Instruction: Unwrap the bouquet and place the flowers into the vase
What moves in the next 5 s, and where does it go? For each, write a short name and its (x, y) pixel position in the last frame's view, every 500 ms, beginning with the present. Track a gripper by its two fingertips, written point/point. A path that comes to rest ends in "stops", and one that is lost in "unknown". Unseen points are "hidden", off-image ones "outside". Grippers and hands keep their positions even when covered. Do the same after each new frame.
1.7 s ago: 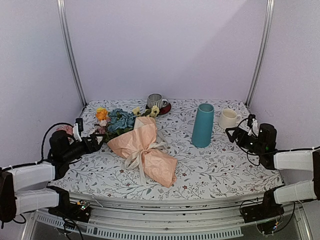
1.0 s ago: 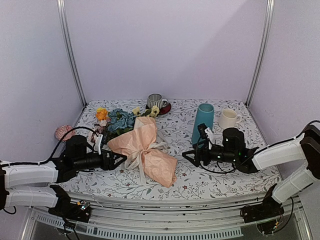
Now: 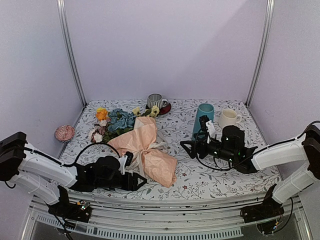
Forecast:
cream ribbon: (145, 153) (145, 153) (145, 153) (145, 153) (144, 153) (143, 152) (140, 154) (138, 155) stops
robot's left gripper: (137, 180)/(147, 181) (139, 177)/(148, 177) (138, 176)/(147, 176) (142, 176)/(142, 176) (135, 171)/(135, 171) (133, 169)/(133, 169) (131, 167)/(131, 167) (125, 164)/(125, 164) stops
robot's right gripper: (180, 143)/(193, 136) (178, 146)/(191, 138) (178, 144)/(190, 136) (177, 145)/(190, 136) (175, 146)/(188, 138) (175, 156)/(186, 149) (168, 173)/(176, 167) (152, 184)/(160, 172) (157, 155)/(165, 147) (154, 153)/(160, 146) (152, 155)/(157, 150)

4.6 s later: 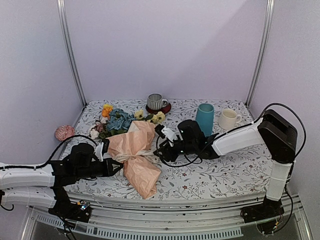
cream ribbon: (137, 155) (137, 155) (136, 155) (136, 156) (136, 158) (132, 160) (131, 160) (131, 160) (131, 160) (133, 159) (136, 155)
robot's left gripper: (123, 165)/(123, 165) (123, 165)/(123, 165) (123, 165)/(123, 165) (122, 159)/(122, 159) (121, 154)/(121, 154) (118, 150)/(118, 150) (118, 151)/(118, 151) (118, 151)/(118, 151) (119, 151)/(119, 151) (121, 150)/(121, 150) (125, 146)/(125, 146)
robot's right gripper: (154, 154)/(160, 147) (151, 154)/(154, 150) (155, 152)/(156, 152) (160, 147)/(160, 146) (162, 145)/(163, 144) (165, 145)/(166, 144) (155, 152)/(160, 145) (151, 163)/(155, 155) (151, 162)/(151, 161) (156, 156)/(157, 155) (163, 146)/(164, 146)

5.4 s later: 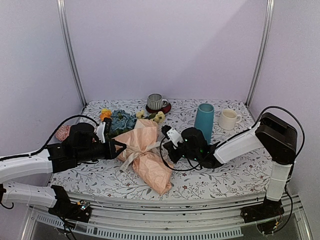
flower bouquet in peach paper: (134, 146) (136, 144) (136, 142) (135, 142) (134, 142) (134, 142) (132, 143) (131, 145) (129, 152) (126, 152) (122, 152)
cream ribbon: (139, 152) (138, 148) (136, 146) (134, 145) (133, 145) (132, 145) (131, 146) (131, 148) (132, 160) (125, 162) (119, 163)
robot's left gripper: (125, 146)/(125, 146) (121, 144)/(121, 144) (116, 145)/(116, 145) (112, 145)/(112, 145) (112, 147)/(112, 147) (110, 147)/(110, 147) (107, 148)/(107, 148) (104, 148)/(104, 148) (108, 153)/(108, 153) (94, 143)/(94, 143) (91, 142)/(91, 142)
robot's right gripper: (165, 145)/(165, 145) (166, 141)/(167, 141) (165, 141)/(166, 141) (165, 139)/(166, 139) (166, 139)/(166, 139) (166, 138)/(166, 138) (164, 138)/(165, 138) (165, 139)/(165, 139) (163, 146)/(166, 142) (162, 148)/(168, 141) (152, 157)/(158, 149)

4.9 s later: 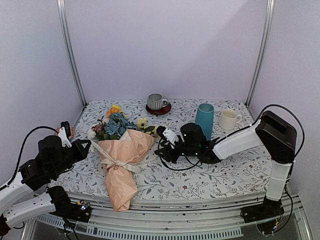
robot's right gripper: (155, 153)/(160, 145) (150, 164)/(155, 155) (150, 166)/(157, 153) (150, 160)/(152, 156) (164, 155)/(165, 154) (160, 158)/(162, 155) (151, 161)/(157, 152) (145, 166)/(150, 156) (139, 168)/(145, 156) (143, 162)/(143, 162) (149, 155)/(150, 154)

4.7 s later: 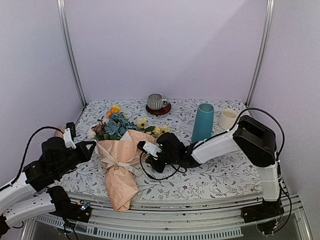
flower bouquet in peach paper: (122, 152) (125, 152) (132, 148) (134, 147) (134, 147) (132, 148) stops
cream ribbon: (119, 163) (124, 161) (135, 157) (140, 152) (140, 152) (138, 152) (138, 152) (140, 151) (141, 150) stops
robot's left gripper: (95, 143)/(95, 143) (99, 144)/(99, 144) (112, 142)/(112, 142) (112, 140)/(112, 140) (111, 140)/(111, 140) (105, 139)/(105, 139) (103, 138)/(103, 138) (108, 127)/(108, 127) (111, 107)/(111, 107) (109, 104)/(109, 104) (100, 99)/(100, 99)
robot's right gripper: (147, 161)/(147, 161) (154, 152)/(154, 151) (166, 141)/(166, 141) (176, 135)/(177, 134) (181, 132)/(181, 132) (185, 130)/(185, 129) (190, 127)/(190, 127) (195, 125)/(195, 125) (197, 125)/(198, 125) (204, 121)/(205, 121) (210, 120)/(210, 120)

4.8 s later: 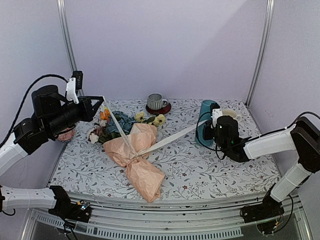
cream ribbon: (142, 149) (144, 149) (146, 153) (146, 155) (146, 157) (154, 157) (158, 157) (146, 159) stops
robot's left gripper: (102, 99)/(102, 99) (94, 100)/(94, 100) (80, 93)/(80, 93) (57, 93)/(57, 93) (57, 115)/(57, 115) (52, 137)/(64, 126) (28, 127)/(37, 115) (62, 116)/(74, 112) (112, 141)/(119, 142) (127, 156)/(131, 157) (133, 167)/(137, 168)
robot's right gripper: (207, 121)/(207, 121) (216, 117)/(216, 117) (224, 115)/(224, 115) (231, 117)/(232, 117) (233, 116)/(233, 116) (233, 115)/(246, 120) (246, 108)/(259, 115) (252, 94)/(269, 102) (214, 105)/(225, 100) (169, 156)/(175, 146) (148, 158)/(154, 150)

